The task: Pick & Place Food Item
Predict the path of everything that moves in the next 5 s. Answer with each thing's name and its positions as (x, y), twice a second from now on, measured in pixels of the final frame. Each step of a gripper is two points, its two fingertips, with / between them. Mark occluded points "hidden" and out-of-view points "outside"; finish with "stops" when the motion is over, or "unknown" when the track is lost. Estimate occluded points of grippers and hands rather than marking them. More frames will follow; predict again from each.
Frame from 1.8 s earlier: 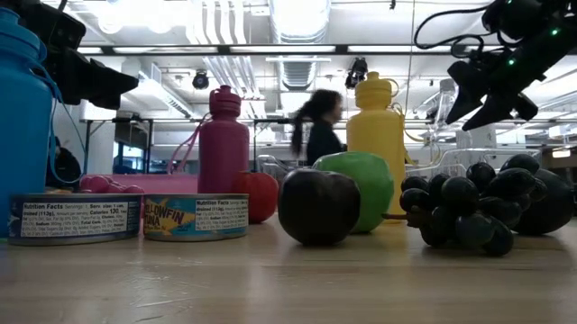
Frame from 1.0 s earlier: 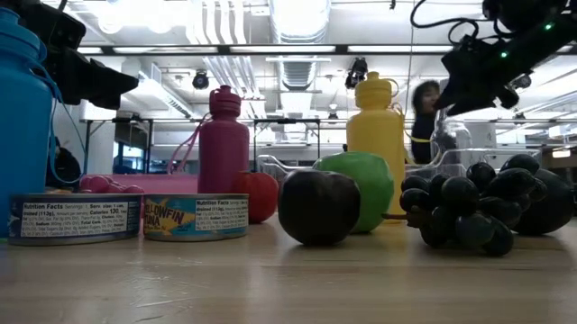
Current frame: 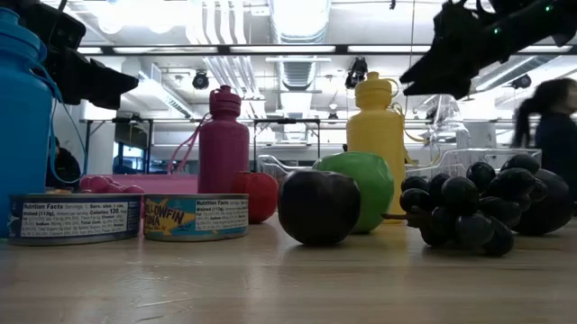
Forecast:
robot's left gripper: (137, 85)/(134, 84) (137, 85)/(134, 84) (137, 85)/(134, 84) (137, 85)/(134, 84) (137, 86)/(134, 85) (137, 86)/(134, 85) (131, 19)/(128, 17) (145, 41)/(143, 39) (139, 65)/(138, 63) (145, 90)/(144, 89) (154, 103)/(153, 101)
robot's right gripper: (399, 82)/(402, 93) (383, 44)/(380, 61) (361, 39)/(359, 58) (366, 22)/(359, 45) (369, 1)/(362, 27) stops

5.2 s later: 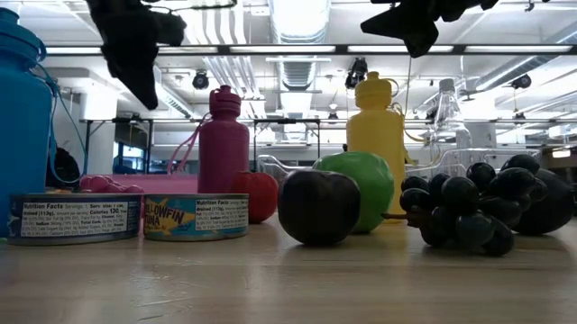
red grape bunch: (110, 196) (110, 196) (110, 196) (110, 196) (110, 196) (110, 196) (110, 196) (110, 196) (110, 196) (109, 195) (114, 185)
robot's left gripper: (152, 110)/(154, 107) (147, 137)/(148, 133) (135, 162)/(139, 160) (121, 175)/(123, 175) (115, 185)/(116, 186) (119, 175)/(121, 175) (123, 170)/(121, 169) (113, 177)/(110, 176) (109, 182)/(105, 181) (108, 193)/(104, 192) (105, 193)/(104, 193)

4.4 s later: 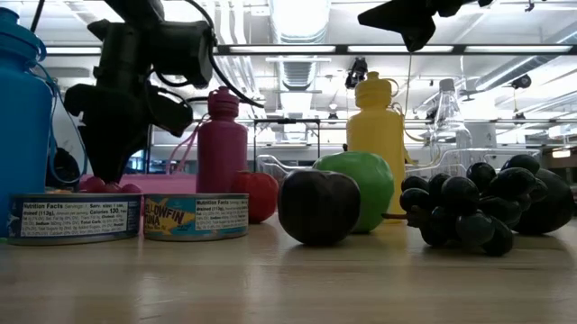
red grape bunch: (108, 197) (113, 187) (117, 177) (121, 156) (133, 125) (145, 124) (143, 152) (142, 172) (142, 175) hidden hidden
robot's left gripper: (108, 193)/(104, 192) (105, 193)/(104, 193) (115, 170)/(115, 169) (124, 122)/(124, 122) (136, 94)/(136, 94) (145, 100)/(145, 100) (140, 140)/(140, 140) (141, 150)/(143, 151) (137, 150)/(148, 152) (147, 138)/(159, 139) (162, 95)/(170, 91)

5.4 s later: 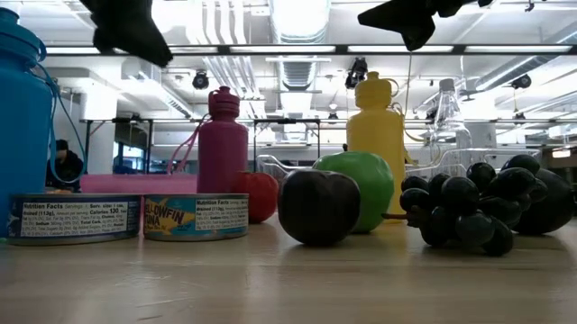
robot's left gripper: (167, 64)/(171, 58) (166, 40)/(167, 32) (180, 38)/(181, 30) (182, 34)/(184, 25) (187, 27)/(188, 18) stops
robot's right gripper: outside/(359, 19) outside/(359, 19) outside/(360, 19) outside/(361, 18) outside outside/(545, 17) outside outside outside outside outside

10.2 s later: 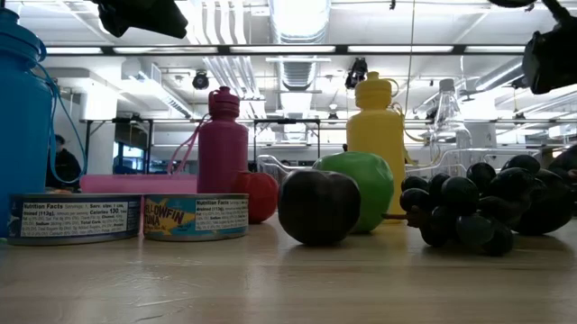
dark avocado: (536, 202) (536, 202) (536, 202) (536, 202) (536, 202) (534, 202) (525, 201) (517, 201) (505, 200) (489, 200) (489, 200)
robot's right gripper: outside outside outside outside outside outside outside outside (549, 188)/(549, 185) (540, 178)/(545, 178) outside

